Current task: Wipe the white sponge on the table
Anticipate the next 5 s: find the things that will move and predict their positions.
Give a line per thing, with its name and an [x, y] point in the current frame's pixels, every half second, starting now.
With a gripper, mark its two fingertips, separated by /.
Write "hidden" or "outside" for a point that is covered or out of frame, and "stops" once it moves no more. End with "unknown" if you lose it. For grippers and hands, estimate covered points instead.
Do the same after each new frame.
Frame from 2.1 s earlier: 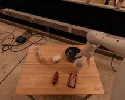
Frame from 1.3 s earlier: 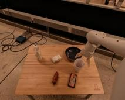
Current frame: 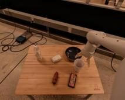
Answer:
robot's right gripper: [77, 59]/[89, 67] [77, 59]/[89, 67] [77, 59]/[89, 67] [72, 56]/[84, 64] [63, 54]/[76, 60] [58, 55]/[70, 59] [56, 55]/[67, 58] [53, 53]/[64, 58] [49, 53]/[59, 59] [51, 54]/[60, 61] [51, 56]/[59, 64]

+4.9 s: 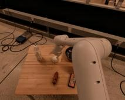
white sponge: [56, 59] [56, 59] [56, 59] [56, 59] [56, 59] [54, 59] [51, 60] [48, 61] [52, 64] [56, 63] [59, 60]
robot's right gripper: [51, 56]/[60, 64] [51, 57]/[59, 65] [52, 58]/[59, 65] [54, 61]/[56, 63] [55, 62]/[56, 62] [52, 62]/[53, 62] [49, 61]/[50, 61] [48, 63]/[48, 64] [50, 67]/[51, 67] [58, 68]/[59, 68] [61, 63]/[61, 63]

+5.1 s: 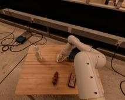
white sponge: [60, 59] [56, 60] [52, 61] [54, 60] [57, 59] [57, 57] [54, 56] [51, 57] [50, 58] [50, 60] [52, 62]
robot's right gripper: [60, 62]/[61, 62] [54, 60]/[55, 60] [52, 64]/[53, 64] [57, 67]/[57, 68] [61, 65]/[62, 65] [60, 61]/[60, 62] [55, 60]/[56, 60] [51, 60]/[52, 60] [50, 61]/[50, 62] [50, 62]/[51, 62] [54, 67]/[55, 67]

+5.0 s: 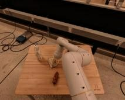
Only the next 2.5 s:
white sponge: [52, 62] [55, 62] [59, 60] [57, 57] [53, 56] [51, 54]
robot's right gripper: [54, 67]/[55, 67] [59, 68]/[60, 69] [61, 64]/[62, 64] [58, 61]/[59, 61] [54, 59]/[54, 60] [53, 57]/[53, 57]

